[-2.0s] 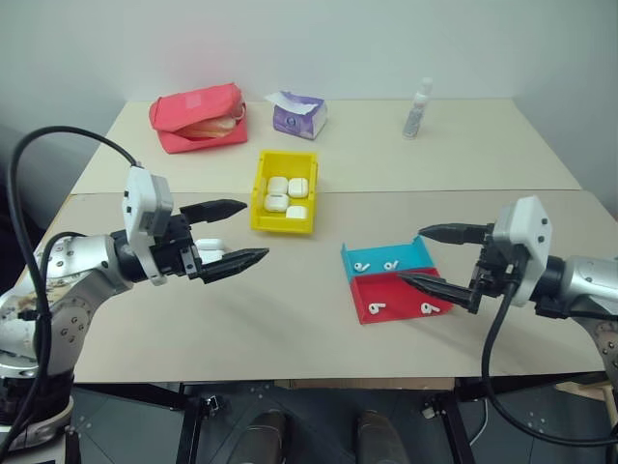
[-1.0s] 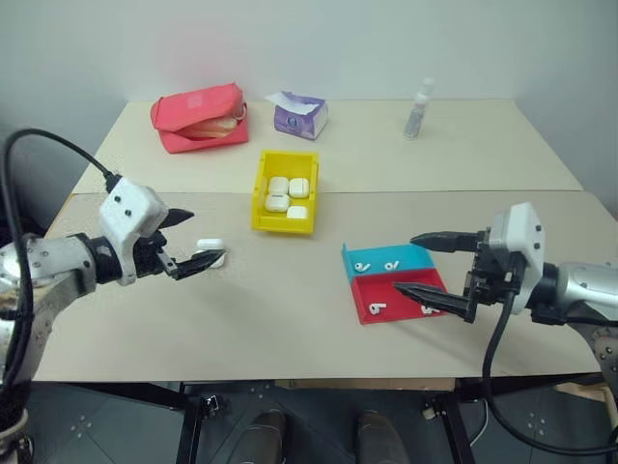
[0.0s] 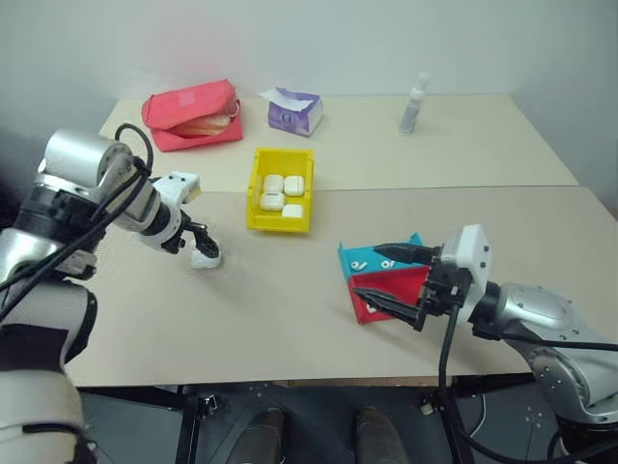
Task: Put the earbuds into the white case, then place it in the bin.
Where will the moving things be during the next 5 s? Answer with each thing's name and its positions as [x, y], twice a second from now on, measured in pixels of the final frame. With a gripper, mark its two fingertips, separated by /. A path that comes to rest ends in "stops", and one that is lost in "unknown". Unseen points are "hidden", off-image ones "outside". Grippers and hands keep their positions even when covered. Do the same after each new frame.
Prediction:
white earbud charging case: [208, 254] [208, 254] [208, 254] [208, 254] [211, 242] [226, 182] [258, 136] [319, 158] [332, 195] [333, 202] [333, 208]
left gripper: [184, 242]/[216, 255] [183, 253]/[216, 261] [184, 255]/[221, 260] [188, 257]/[226, 261] [194, 245]/[230, 248] [215, 185]/[247, 191] [249, 136]/[282, 152] [312, 148]/[340, 189] [326, 186]/[351, 225] [327, 194]/[352, 232] [328, 201]/[353, 238]
right gripper: [373, 248]/[352, 289] [368, 246]/[346, 287] [371, 247]/[349, 287] [376, 243]/[354, 282] [378, 242]/[356, 282] [383, 236]/[361, 276] [392, 231]/[366, 271] [416, 236]/[392, 279] [413, 270]/[408, 305] [418, 279]/[414, 310] [422, 288]/[421, 315]

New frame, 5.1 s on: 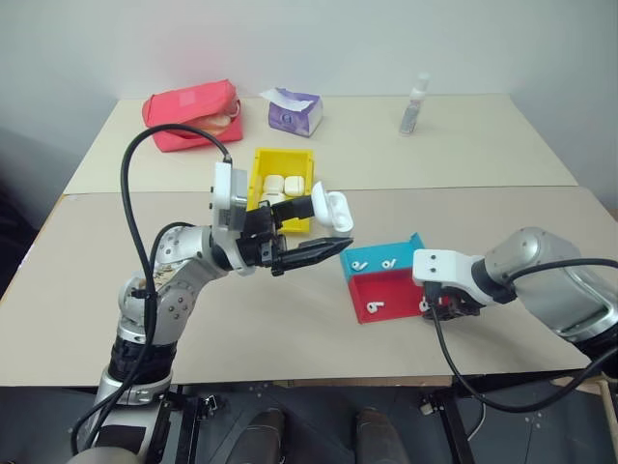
white earbud charging case: [333, 210] [333, 210] [334, 211] [333, 210] [335, 204] [339, 196] [347, 198] [347, 201] [343, 199] [339, 197] [321, 197]
white earbud: [429, 308] [429, 308] [429, 308] [427, 309] [418, 249] [399, 166] [365, 161] [354, 175] [349, 180] [344, 185] [324, 185]
left gripper: [328, 203]/[353, 240] [329, 203]/[354, 240] [329, 204]/[354, 241] [328, 203]/[354, 240] [330, 197]/[355, 235] [334, 189]/[358, 229] [343, 190]/[365, 231] [343, 192]/[363, 234] [338, 191]/[360, 231] [334, 189]/[357, 228] [316, 189]/[341, 227]
right gripper: [423, 290]/[422, 316] [422, 294]/[421, 316] [424, 297]/[423, 317] [424, 305]/[423, 315] [414, 246]/[410, 255] [395, 163]/[386, 174] [363, 157]/[352, 171] [353, 169]/[342, 183] [378, 160]/[362, 186] [402, 151]/[382, 189] [386, 197]/[386, 237]

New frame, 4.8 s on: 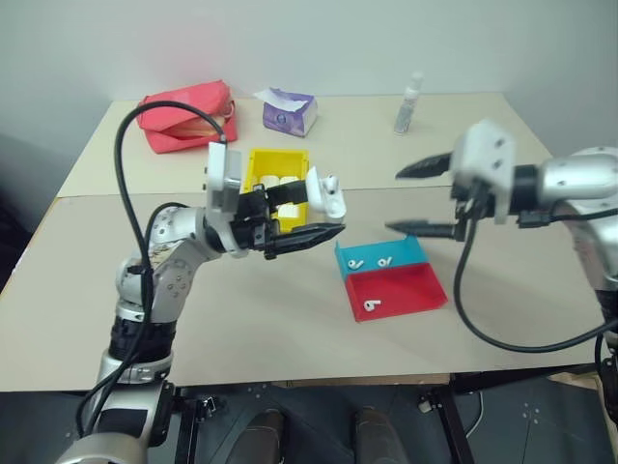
white earbud charging case: [326, 196] [312, 197] stops
white earbud: [330, 185] [316, 186] stops
white earbud: [384, 262] [384, 262] [380, 261] [377, 262] [373, 263] [370, 261] [368, 259] [366, 257] [382, 255] stops
left gripper: [322, 188]/[346, 226] [307, 190]/[333, 227] stops
right gripper: [395, 176]/[385, 225] [372, 229]/[387, 255] [369, 240]/[390, 265] [367, 242]/[386, 267] [363, 240]/[377, 265] [361, 242]/[373, 264] [362, 246]/[372, 262] [365, 250]/[370, 260] [380, 250]/[385, 258] [379, 248]/[380, 256] [379, 247]/[379, 256]

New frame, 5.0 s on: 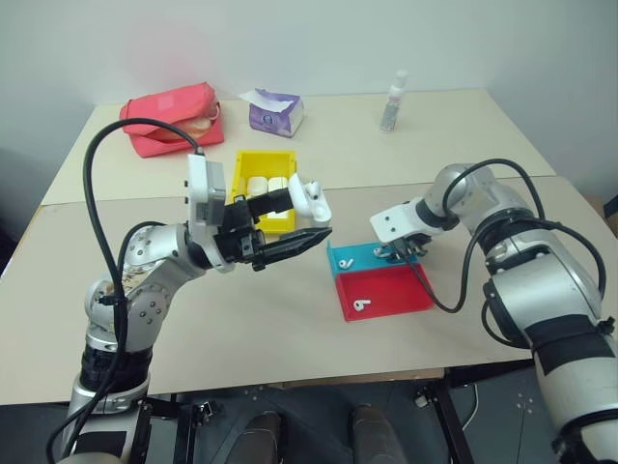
white earbud charging case: [311, 200] [311, 200] [311, 200] [311, 200] [314, 202] [319, 201] [330, 186] [342, 179] stops
white earbud: [314, 188] [314, 188] [314, 188] [314, 188] [317, 190] [323, 190] [334, 175] [345, 169] stops
white earbud: [380, 252] [380, 252] [380, 252] [380, 251] [380, 248] [374, 203] [406, 144] [376, 162] [353, 179] [352, 186] [351, 188]
left gripper: [306, 193]/[332, 229] [306, 193]/[332, 229] [306, 193]/[332, 229] [306, 193]/[332, 229] [309, 195]/[335, 231] [315, 195]/[339, 231] [325, 183]/[351, 215] [338, 178]/[362, 208] stops
right gripper: [379, 247]/[379, 256] [378, 248]/[380, 256] [377, 248]/[380, 256] [376, 248]/[380, 255] [375, 247]/[378, 254] [371, 199]/[369, 208] [412, 127]/[407, 131] [383, 140]/[377, 144] [359, 159]/[352, 165] [355, 165]/[350, 174] [358, 170]/[349, 187]

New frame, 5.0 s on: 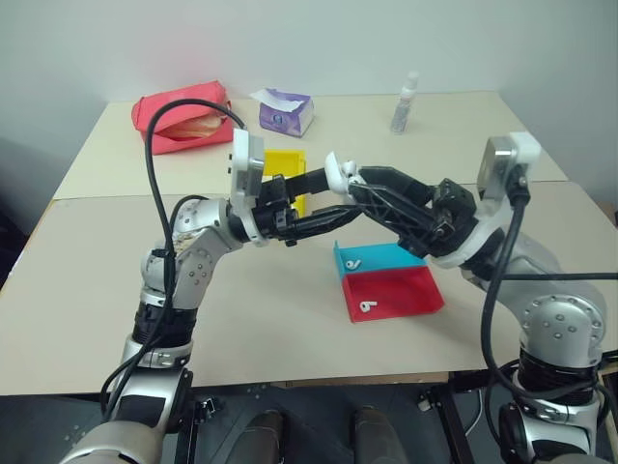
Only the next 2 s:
white earbud charging case: [345, 179] [351, 206] [353, 219] [330, 200] [284, 155]
white earbud: [349, 169] [353, 197] hidden hidden hidden
white earbud: [351, 188] [358, 214] hidden hidden hidden
left gripper: [341, 177]/[364, 208] [346, 198]/[365, 232] [347, 208]/[365, 243] [321, 191]/[342, 217] [270, 158]/[299, 160]
right gripper: [358, 170]/[349, 187] [351, 176]/[346, 184] [348, 202]/[345, 206] [357, 214]/[355, 218] [365, 217]/[363, 220]

